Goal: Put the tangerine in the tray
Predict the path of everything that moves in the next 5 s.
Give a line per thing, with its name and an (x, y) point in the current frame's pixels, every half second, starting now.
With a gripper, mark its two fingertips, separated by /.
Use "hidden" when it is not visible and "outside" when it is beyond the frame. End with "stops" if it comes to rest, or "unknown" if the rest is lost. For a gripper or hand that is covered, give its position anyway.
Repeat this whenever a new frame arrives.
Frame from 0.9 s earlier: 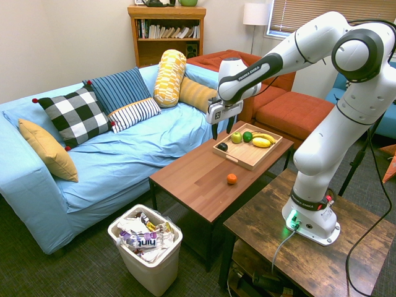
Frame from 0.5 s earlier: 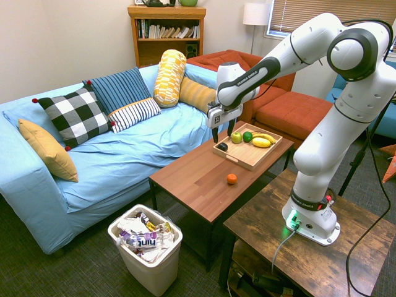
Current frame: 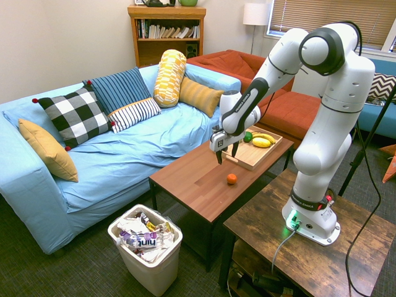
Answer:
orange tangerine: (232, 179) (232, 179) (232, 179) (232, 179) (232, 179) (232, 161) (239, 140) (245, 139) (246, 146) stops
robot gripper: (220, 164)/(233, 157) (227, 177)/(240, 169) (228, 185)/(241, 178) (227, 184)/(239, 178) (227, 183)/(236, 178) (228, 166)/(236, 161) (236, 144)/(243, 139) (242, 142)/(249, 138) (243, 149)/(250, 145) (242, 152)/(251, 148) (242, 153)/(251, 148)

